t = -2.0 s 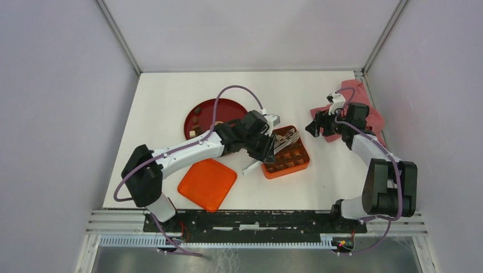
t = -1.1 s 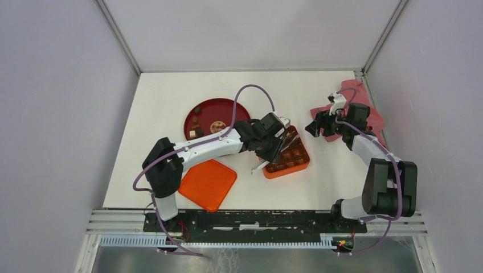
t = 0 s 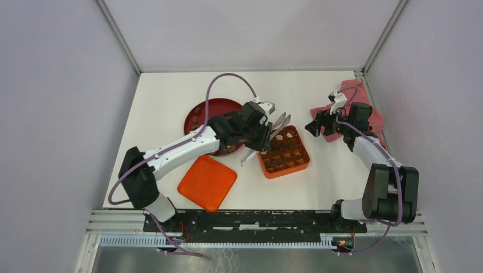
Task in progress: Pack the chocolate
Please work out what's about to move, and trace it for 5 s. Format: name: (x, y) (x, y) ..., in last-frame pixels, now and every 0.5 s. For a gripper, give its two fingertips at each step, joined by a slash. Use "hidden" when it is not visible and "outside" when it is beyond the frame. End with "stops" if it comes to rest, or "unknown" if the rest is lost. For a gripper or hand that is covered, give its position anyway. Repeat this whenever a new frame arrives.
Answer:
metal tongs with white handle: (266, 139) (212, 137) (210, 141) (209, 144) (208, 146) (206, 146) (202, 146) (198, 146) (194, 146) stops
robot's left gripper: (263, 145)/(269, 147) (212, 143)/(218, 143) (207, 154)/(213, 154) (206, 156)/(213, 156) (205, 156)/(212, 155) (202, 155)/(210, 154) (198, 150)/(206, 152) (195, 146)/(201, 151) (192, 147)/(199, 153) stops

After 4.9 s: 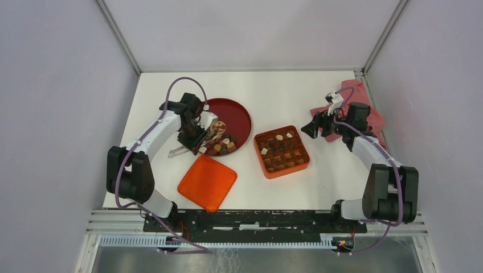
metal tongs with white handle: (192, 145) (195, 146) (197, 146) (196, 144) (198, 144) (199, 143) (202, 139) (206, 135) (216, 138) (231, 150) (238, 161)
orange compartment box: (281, 152) (281, 152) (281, 152) (281, 152) (281, 152) (285, 153) (284, 140) (280, 124) (280, 133) (280, 148) (280, 149)
oval white chocolate: (213, 136) (215, 135) (214, 133) (211, 129) (212, 126) (214, 122) (217, 116) (221, 109) (234, 112) (254, 129) (261, 142)
robot's left gripper: (190, 149)/(196, 154) (192, 152)/(197, 156) (195, 150)/(201, 152) (196, 151)/(202, 151) (197, 150)/(203, 150) (199, 151)/(205, 151) (205, 145)/(211, 145) (208, 141)/(214, 141) (216, 142)/(222, 143) (233, 157)/(238, 160) (241, 168)/(246, 171)
robot's right gripper: (302, 128)/(313, 123) (302, 129)/(313, 123) (301, 129)/(313, 123) (291, 131)/(303, 124) (291, 129)/(299, 124) (295, 130)/(296, 130) (298, 122)/(298, 122) (296, 90)/(296, 90) (294, 117)/(294, 117) (293, 124)/(293, 124) (292, 127)/(293, 127)

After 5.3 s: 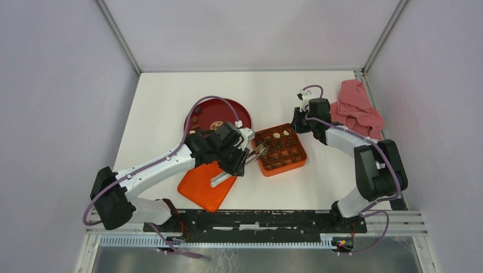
metal tongs with white handle: (240, 166) (241, 167) (241, 167) (241, 168) (242, 163) (223, 154) (198, 145) (187, 143) (189, 147) stops
robot's left gripper: (238, 171)/(244, 174) (240, 171)/(245, 175) (238, 172)/(244, 175) (238, 172)/(245, 176) (240, 169)/(246, 173) (218, 146)/(225, 147) (190, 148)/(198, 148) (187, 150)/(194, 149) (188, 154)/(195, 153) stops
robot's right gripper: (291, 125)/(293, 125) (288, 125)/(295, 124) (288, 123)/(297, 122) stops

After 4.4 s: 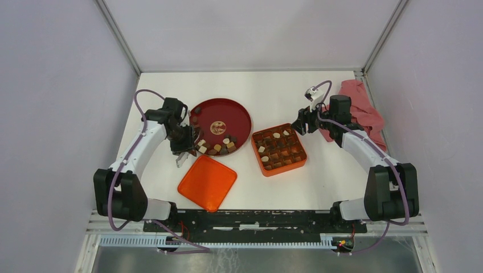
metal tongs with white handle: (189, 149) (190, 149) (190, 148) (189, 145) (191, 144) (194, 145) (198, 146) (202, 145) (204, 140) (210, 140) (225, 149)
orange compartment box: (279, 149) (279, 149) (279, 149) (279, 149) (279, 149) (280, 149) (280, 149) (280, 147) (282, 140) (282, 139) (282, 148)
dark chocolate piece: (199, 131) (199, 131) (199, 131) (200, 129) (202, 127) (208, 127) (215, 126) (220, 123) (223, 115) (232, 114) (249, 127)
robot's left gripper: (188, 156)/(196, 155) (189, 157)/(196, 156) (189, 157)/(196, 156) (188, 153)/(194, 152) (193, 151)/(198, 150) (203, 152)/(207, 151) (204, 153)/(208, 152) (205, 153)/(210, 152) (207, 147)/(212, 146) (210, 144)/(214, 144) (229, 155)/(233, 155)
robot's right gripper: (291, 125)/(299, 119) (291, 125)/(299, 119) (291, 126)/(299, 120) (291, 126)/(300, 120) (288, 128)/(299, 120) (292, 132)/(300, 126) (290, 129)/(295, 126) (294, 126)/(294, 126) (295, 106)/(295, 106) (294, 120)/(294, 120) (295, 131)/(295, 131)

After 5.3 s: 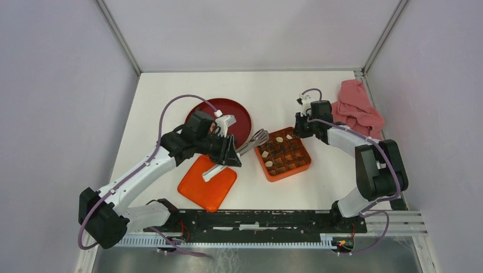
metal tongs with white handle: (235, 155) (245, 165) (249, 166) (250, 165) (249, 165) (240, 161) (215, 150) (192, 140) (188, 131) stops
dark chocolate piece: (261, 136) (272, 150) (276, 157) stops
robot's left gripper: (237, 163)/(241, 164) (246, 171)/(251, 173) (249, 173)/(253, 176) (248, 173)/(253, 175) (248, 173)/(254, 175) (245, 161)/(250, 163) (208, 146)/(214, 146) (192, 147)/(198, 147) (187, 138)/(192, 138) (183, 139)/(190, 140) (180, 139)/(187, 140)
robot's right gripper: (294, 132)/(295, 132) (290, 129)/(298, 127) (293, 128)/(304, 124) stops

